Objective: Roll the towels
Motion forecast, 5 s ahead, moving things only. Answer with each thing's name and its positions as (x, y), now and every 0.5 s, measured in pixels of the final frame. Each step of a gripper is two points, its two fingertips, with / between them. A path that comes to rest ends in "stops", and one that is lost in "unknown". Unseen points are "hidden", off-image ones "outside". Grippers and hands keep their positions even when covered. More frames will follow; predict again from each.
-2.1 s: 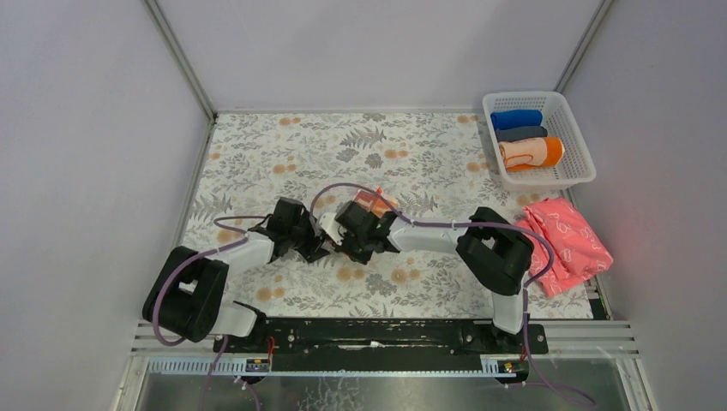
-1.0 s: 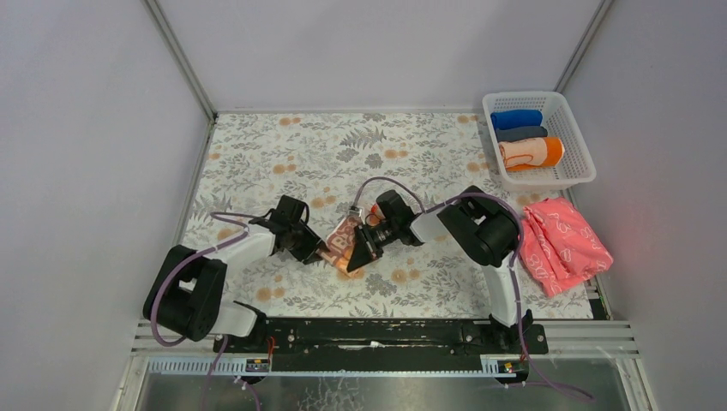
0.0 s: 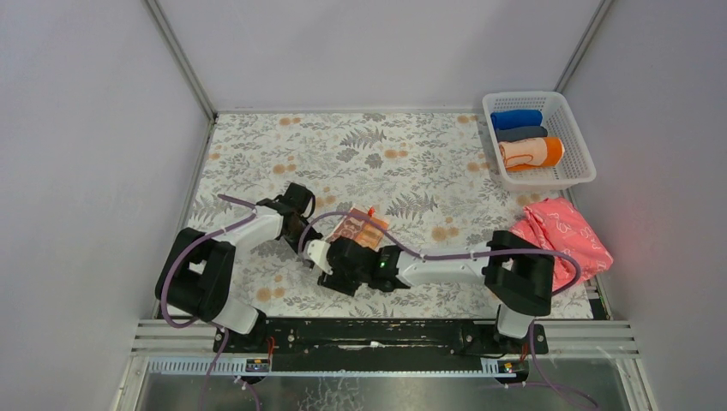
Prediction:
orange patterned towel: (354, 240) (354, 239) (354, 237) (343, 252) (347, 251) (348, 251) (349, 251) (352, 248) (356, 241) (355, 242) (350, 247)
robot's left gripper: (320, 256)/(323, 254) (320, 256)/(323, 254) (316, 257)/(322, 252) (299, 250)/(317, 233) (302, 274)/(319, 256) (313, 268)/(328, 251) (321, 265)/(327, 259) (324, 259)/(329, 254) (324, 259)/(329, 255) (323, 259)/(328, 254) (307, 259)/(325, 241)
robot's right gripper: (338, 283)/(344, 262) (337, 280)/(341, 265) (342, 272)/(342, 272) (338, 276)/(338, 276) (345, 275)/(345, 275) (346, 274)/(346, 274) (346, 270)/(349, 269) (336, 272)/(345, 256) (342, 286)/(348, 268) (348, 273)/(349, 268) (343, 269)/(343, 269)

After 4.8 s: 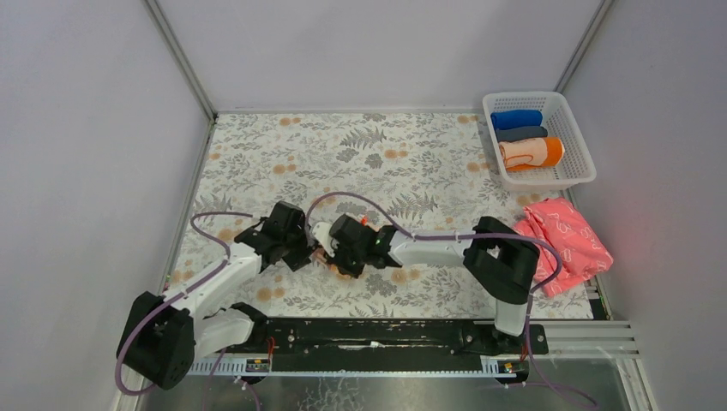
robot's left gripper: (311, 259)/(326, 244) (308, 260)/(326, 241) (317, 264)/(332, 249) (326, 259)/(333, 252) (327, 258)/(334, 251) (327, 258)/(335, 251) (324, 257)/(332, 251) (315, 255)/(333, 238) (324, 258)/(340, 242) (333, 260)/(342, 251) (335, 258)/(341, 253)
robot's right gripper: (343, 270)/(343, 270) (345, 269)/(345, 269) (348, 267)/(348, 267) (353, 262)/(357, 260) (348, 277)/(356, 260) (350, 278)/(357, 260) (357, 268)/(357, 268) (355, 271)/(355, 271) (361, 275)/(361, 275) (364, 273)/(365, 272) (354, 272)/(365, 253)

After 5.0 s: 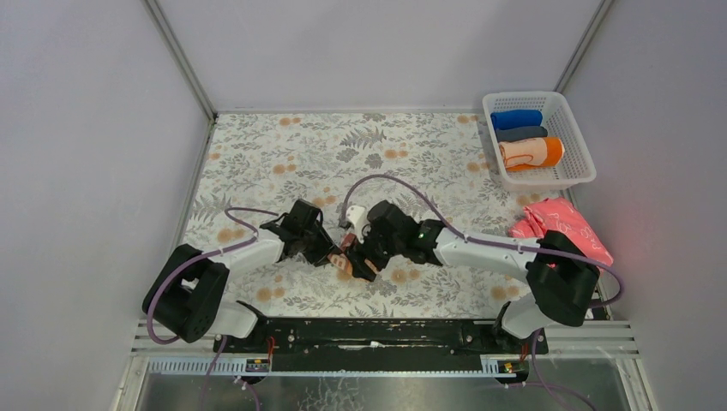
orange patterned towel: (354, 257) (359, 253) (359, 252) (346, 260) (347, 263) (351, 265) (351, 267) hidden (345, 267) stops
robot's left gripper: (335, 258)/(341, 253) (335, 258)/(341, 252) (330, 260)/(341, 250) (314, 256)/(332, 239) (318, 263)/(337, 246) (329, 263)/(339, 254) (331, 262)/(340, 254) (331, 261)/(340, 254) (322, 260)/(340, 245) (321, 265)/(339, 249) (324, 269)/(342, 252)
robot's right gripper: (354, 274)/(365, 253) (358, 285)/(364, 262) (360, 274)/(361, 266) (352, 273)/(353, 269) (355, 274)/(357, 273) (358, 273)/(362, 272) (350, 273)/(360, 254) (362, 281)/(369, 263) (362, 278)/(364, 272) (359, 280)/(361, 277) (358, 282)/(360, 281)

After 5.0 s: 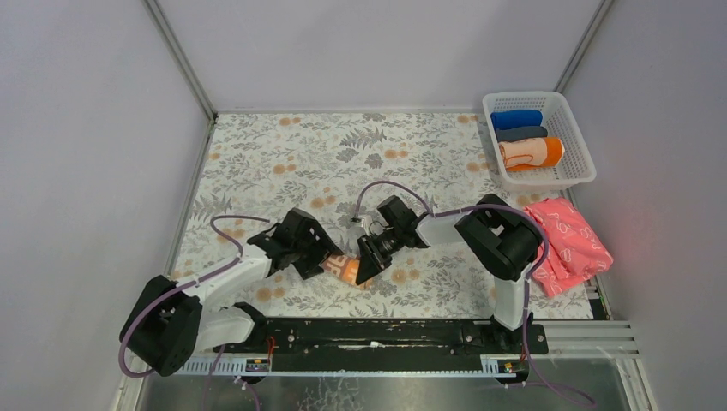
orange patterned towel: (346, 270) (351, 270) (352, 270) (353, 270) (355, 267) (362, 264) (399, 241) (474, 183) (532, 166) (528, 169) (526, 171)
robot's left gripper: (324, 269)/(342, 253) (332, 265)/(342, 255) (333, 262)/(342, 256) (334, 262)/(343, 255) (337, 259)/(345, 252) (335, 257)/(349, 245) (293, 217)/(314, 196) (250, 191)/(279, 173) (241, 194)/(275, 178) stops
robot's right gripper: (358, 282)/(360, 281) (360, 281)/(364, 278) (352, 276)/(366, 252) (346, 279)/(357, 255) (348, 277)/(357, 258) (354, 270)/(358, 262) (391, 248)/(397, 243) (467, 174)/(476, 175) (540, 155)/(547, 161) (533, 168)/(538, 174) (527, 174)/(531, 180)

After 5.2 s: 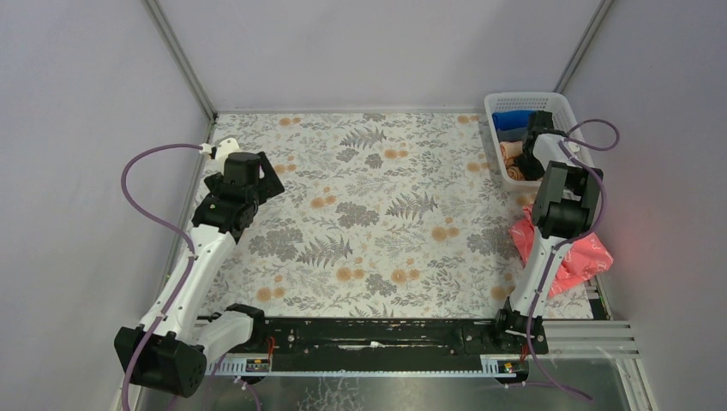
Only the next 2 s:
robot's left gripper: (237, 197)/(271, 181) (237, 198)/(270, 182) (236, 198)/(269, 181) (231, 191)/(265, 172) (216, 209)/(249, 190)
robot's right gripper: (522, 173)/(529, 183) (520, 168)/(530, 183) (527, 153)/(541, 177) (532, 158)/(555, 185) (494, 183)/(528, 190)

